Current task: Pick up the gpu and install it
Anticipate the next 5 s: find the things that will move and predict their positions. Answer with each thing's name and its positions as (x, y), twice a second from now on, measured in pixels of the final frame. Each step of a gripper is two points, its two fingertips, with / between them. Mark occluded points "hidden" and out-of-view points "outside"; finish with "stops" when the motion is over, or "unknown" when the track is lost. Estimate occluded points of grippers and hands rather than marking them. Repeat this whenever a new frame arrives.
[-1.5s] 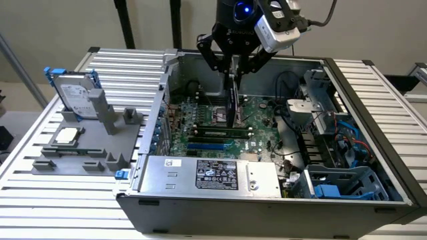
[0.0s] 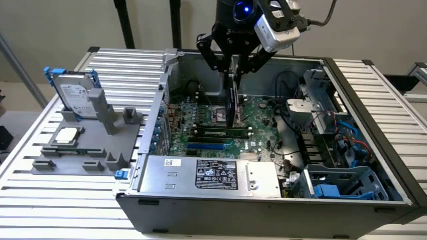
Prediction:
gripper: (232, 87)/(232, 87) (231, 88)/(231, 88) (231, 89)/(231, 89) (231, 91)/(231, 91) (230, 93)/(230, 93) (230, 94)/(230, 94) (230, 95)/(230, 95) (229, 97)/(229, 97) (229, 98)/(229, 98) stops

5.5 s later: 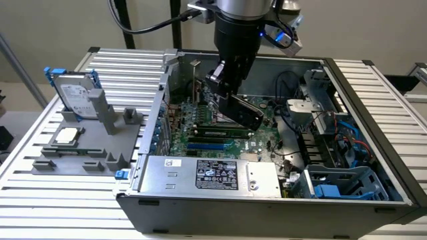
graphics card with black cooler: (228, 105) (227, 106) (227, 107) (226, 108) (226, 109) (225, 110) (224, 112) (222, 115) (218, 120) (213, 125) (210, 127)
gripper: (228, 103)/(228, 103) (228, 104)/(228, 104) (228, 106)/(228, 106) (228, 107)/(228, 107) (227, 109)/(227, 109) (227, 110)/(227, 110) (226, 111)/(226, 111) (223, 115)/(223, 115) (221, 121)/(221, 121) (215, 126)/(215, 126) (209, 128)/(209, 128)

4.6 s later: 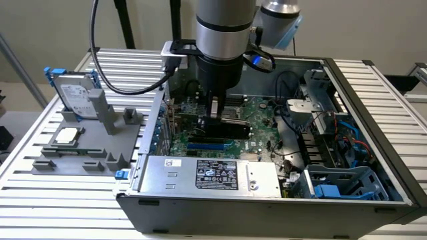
graphics card with black cooler: (212, 126) (210, 128) (208, 130) (206, 132) (204, 133) stops
gripper: (213, 126)/(213, 126) (208, 129)/(208, 129) (207, 131)/(207, 131) (207, 134)/(207, 134) stops

